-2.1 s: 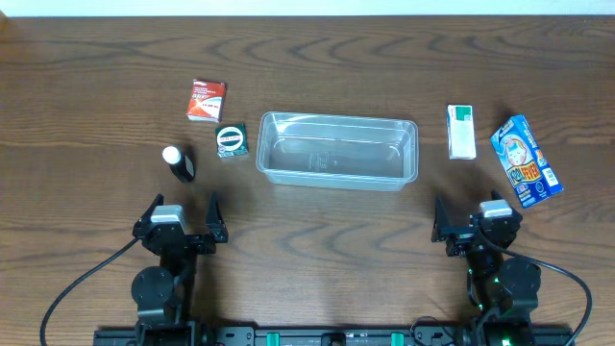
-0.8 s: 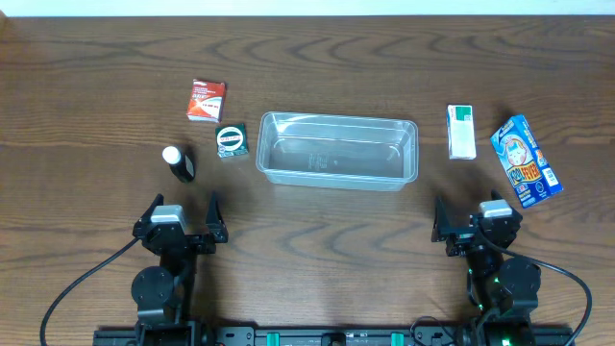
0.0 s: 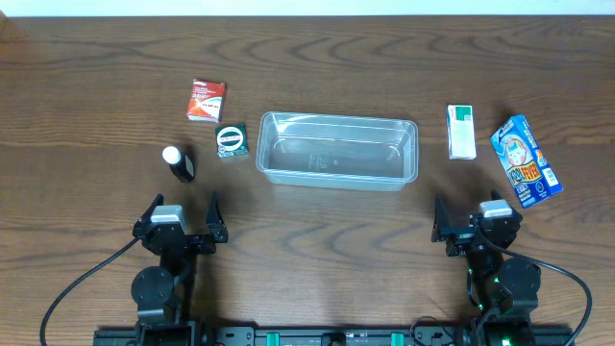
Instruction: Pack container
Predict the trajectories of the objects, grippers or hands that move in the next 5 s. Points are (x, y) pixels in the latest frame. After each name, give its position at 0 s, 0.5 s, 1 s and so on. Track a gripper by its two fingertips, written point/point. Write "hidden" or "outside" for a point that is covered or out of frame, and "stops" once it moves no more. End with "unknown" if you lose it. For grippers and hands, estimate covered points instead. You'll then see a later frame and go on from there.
blue printed box: (527, 161) (527, 161) (527, 161) (527, 161) (527, 161) (527, 161) (527, 161) (527, 161) (526, 149) (523, 123) (486, 103)
robot's right gripper: (438, 198)/(490, 192) (438, 198)/(490, 192) (440, 196)/(492, 190) (439, 191)/(490, 186) (440, 151)/(492, 147) (444, 131)/(493, 115) (491, 130)/(542, 123) (501, 144)/(541, 139) (522, 146)/(530, 145) (524, 145)/(524, 145) (493, 60)/(493, 60)

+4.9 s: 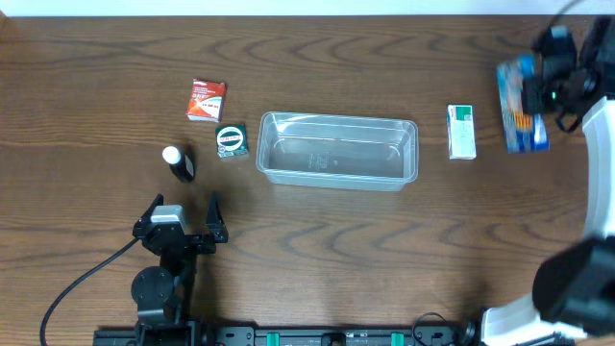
blue printed box: (522, 105) (386, 100) (369, 129) (359, 133) (358, 138) (362, 143) (362, 144) (363, 148) (363, 154) (363, 164) (363, 164)
robot's right gripper: (525, 81)/(525, 81) (388, 104)/(388, 104) (358, 130)/(358, 130) (347, 132)/(347, 132) (354, 134)/(354, 134) (354, 139)/(354, 139) (353, 142)/(353, 142) (357, 147)/(358, 132) (354, 166)/(355, 152) (345, 159)/(354, 131) (354, 144)/(354, 144)

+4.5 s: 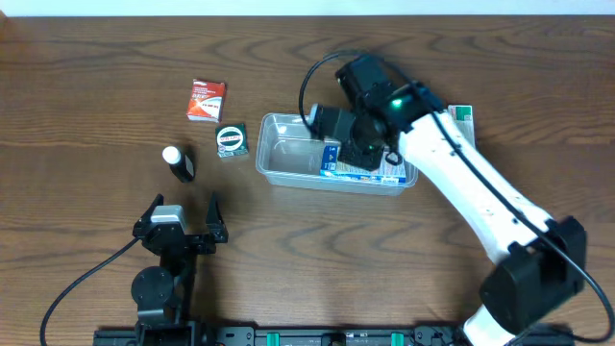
robot's right gripper: (345, 159)/(354, 131) (354, 144)/(354, 144) (359, 169)/(359, 169) (358, 180)/(358, 180) (368, 156)/(368, 156) (377, 151)/(377, 151) (390, 146)/(390, 146) (388, 127)/(388, 127) (381, 121)/(406, 110) (466, 122)/(502, 119) (457, 132)/(488, 127)

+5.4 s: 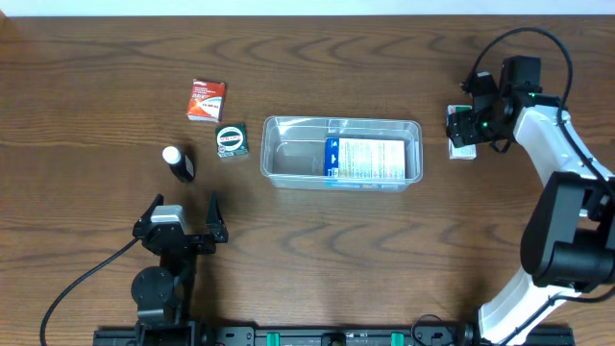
white and green box: (461, 132) (461, 132) (462, 132) (465, 128) (443, 90) (401, 119) (387, 135) (376, 153) (372, 162) (371, 168) (371, 169)
robot's right gripper: (448, 132)/(480, 126) (447, 135)/(476, 129) (456, 135)/(471, 132) (461, 129)/(473, 127) (449, 83)/(460, 79) (396, 126)/(404, 120) (390, 141)/(396, 124) (376, 158)/(377, 145) (374, 175)/(374, 149) (369, 118)/(386, 70) (483, 78)/(539, 57)

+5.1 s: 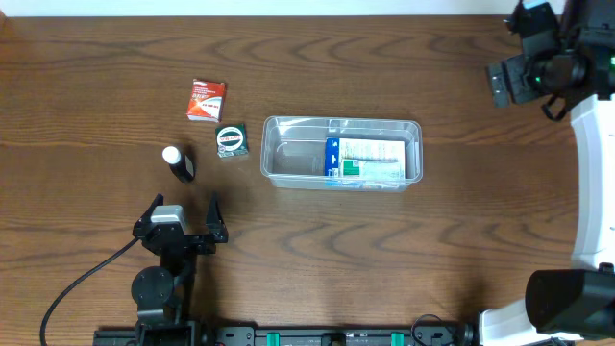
red and white box: (206, 100) (206, 100) (206, 100) (206, 100) (206, 100) (206, 100) (206, 100) (206, 100) (208, 100) (207, 100) (212, 81)
robot's left gripper: (163, 195)/(213, 194) (152, 198)/(202, 190) (140, 170)/(195, 157) (163, 159)/(211, 153) (157, 109)/(205, 107) (165, 88)/(210, 91) (175, 97)/(217, 100) (187, 103)/(226, 106) (195, 105)/(224, 105) (196, 108)/(222, 107) (191, 82)/(222, 79)

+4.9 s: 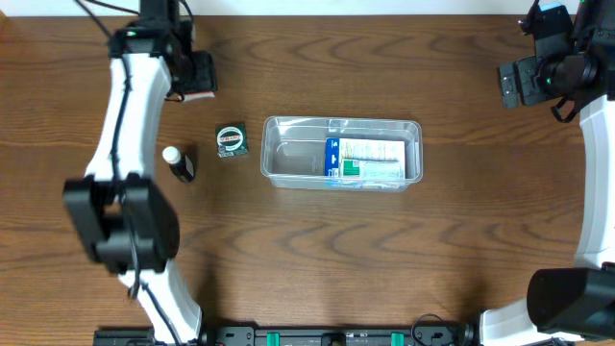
red and white box: (196, 76) (277, 103) (308, 138) (308, 145) (307, 155) stops
robot's left gripper: (182, 82)/(213, 79) (270, 112)/(300, 114) (292, 142)/(323, 144) (289, 156)/(319, 156) (292, 159)/(320, 159) (293, 163)/(321, 163) (290, 163)/(325, 163) (291, 161)/(326, 161) (280, 141)/(318, 139) (211, 123)/(255, 118) (216, 129)/(255, 129)

